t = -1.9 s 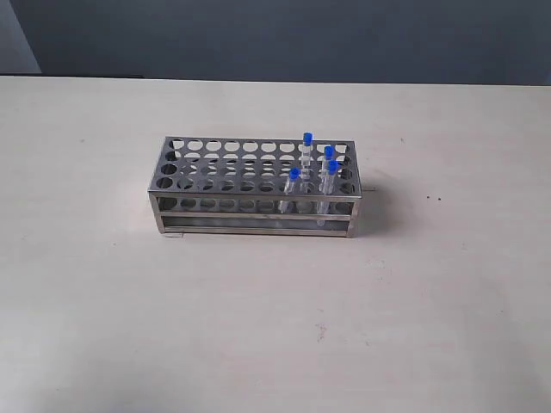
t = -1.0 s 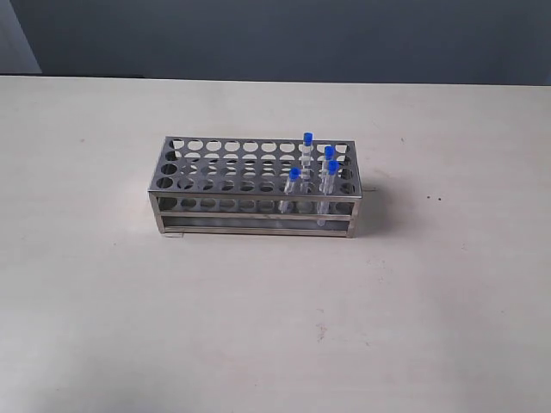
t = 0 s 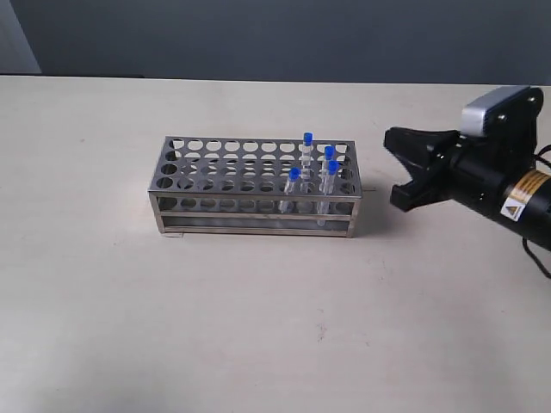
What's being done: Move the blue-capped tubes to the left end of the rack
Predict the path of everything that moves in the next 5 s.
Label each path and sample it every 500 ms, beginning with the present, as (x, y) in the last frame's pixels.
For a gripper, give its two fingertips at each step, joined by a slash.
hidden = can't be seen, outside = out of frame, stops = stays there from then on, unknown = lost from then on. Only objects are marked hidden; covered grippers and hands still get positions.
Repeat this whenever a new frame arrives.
blue-capped test tube: (326, 193) (324, 193) (323, 193) (323, 193) (324, 192) (329, 150) (268, 44) (210, 81) (166, 115) (172, 138) (177, 152)
robot's right gripper: (387, 136)/(387, 136) (348, 169)/(367, 154) (313, 177)/(331, 162) (304, 179)/(321, 163) (310, 173)/(318, 166) (315, 126)/(323, 119) (240, 20)/(250, 11) (143, 72)/(152, 65) (149, 84)/(158, 78) (159, 122)/(167, 117) (147, 109)/(177, 94)

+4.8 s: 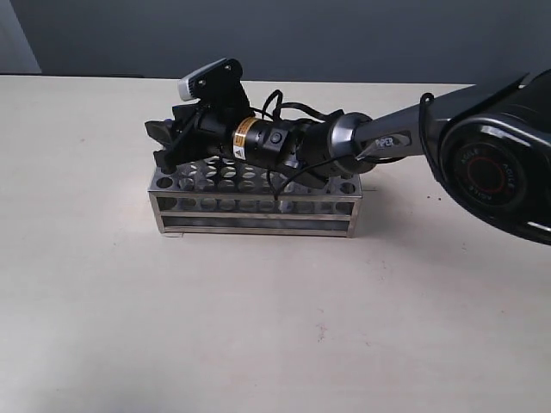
blue-capped test tube: (326, 179) (326, 179) (326, 179) (326, 179) (326, 179) (326, 179) (328, 164) (307, 101) (189, 91) (173, 111) (162, 123)
robot's right gripper: (149, 127)/(175, 112) (163, 18)/outside (300, 105)/(332, 90) (310, 129)/(342, 117) (311, 151)/(341, 139) (312, 153)/(341, 142) (318, 151)/(327, 147) (298, 53)/(308, 48) (154, 69)/(164, 62) (142, 99)/(152, 92) (138, 100)/(147, 94)

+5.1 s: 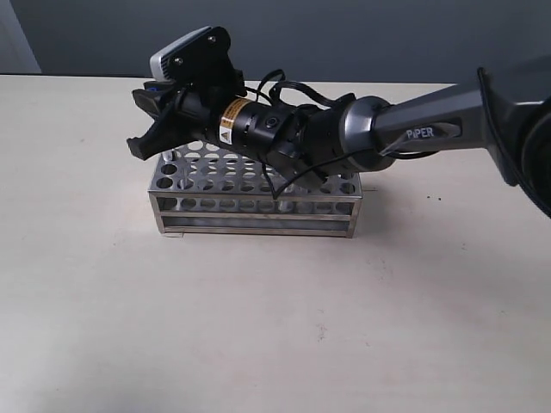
blue-capped test tube: (162, 123) (164, 125) (175, 153) (176, 157) (177, 162) stops
blue-capped test tube: (306, 163) (306, 163) hidden hidden (306, 163) (306, 163) (306, 163) (306, 163) (297, 114) (190, 115) (152, 142)
robot's right gripper: (138, 98)/(147, 92) (146, 101)/(155, 94) (158, 124)/(166, 119) (158, 131)/(167, 125) (147, 105)/(170, 91) (261, 61)/(286, 49) (298, 121)/(321, 111) (295, 140)/(317, 132) (292, 115)/(301, 111) (163, 70)/(174, 63) (133, 119)/(143, 112)

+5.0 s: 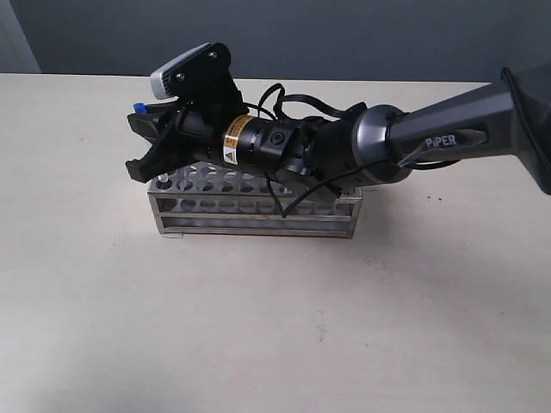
blue-capped test tube: (152, 142) (151, 136) (159, 150) (167, 163) (176, 177) stops
blue-capped test tube: (288, 193) (288, 193) (288, 193) (288, 193) (288, 193) (288, 193) (288, 193) (289, 193) (289, 189) (261, 146) (213, 146)
robot's right gripper: (133, 119)/(143, 112) (131, 112)/(142, 105) (146, 128)/(156, 122) (146, 143)/(167, 130) (144, 78)/(170, 59) (278, 104)/(305, 90) (281, 156)/(306, 145) (268, 171)/(291, 161) (275, 172)/(283, 168) (217, 76)/(226, 70) (130, 107)/(139, 101)

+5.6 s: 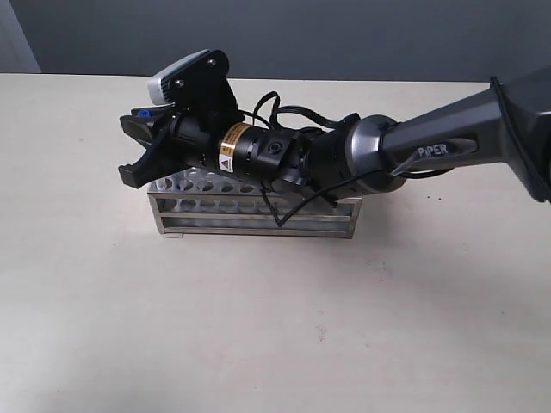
blue-capped test tube: (155, 146) (158, 155) (163, 160) (165, 164) (166, 166) (165, 166) (167, 180) (167, 186) stops
robot's right gripper: (124, 125)/(133, 119) (124, 125)/(133, 119) (136, 136)/(145, 130) (139, 142)/(148, 137) (140, 142)/(148, 137) (137, 142)/(146, 137) (138, 151)/(147, 146) (123, 151)/(148, 134) (160, 27)/(161, 26) outside outside

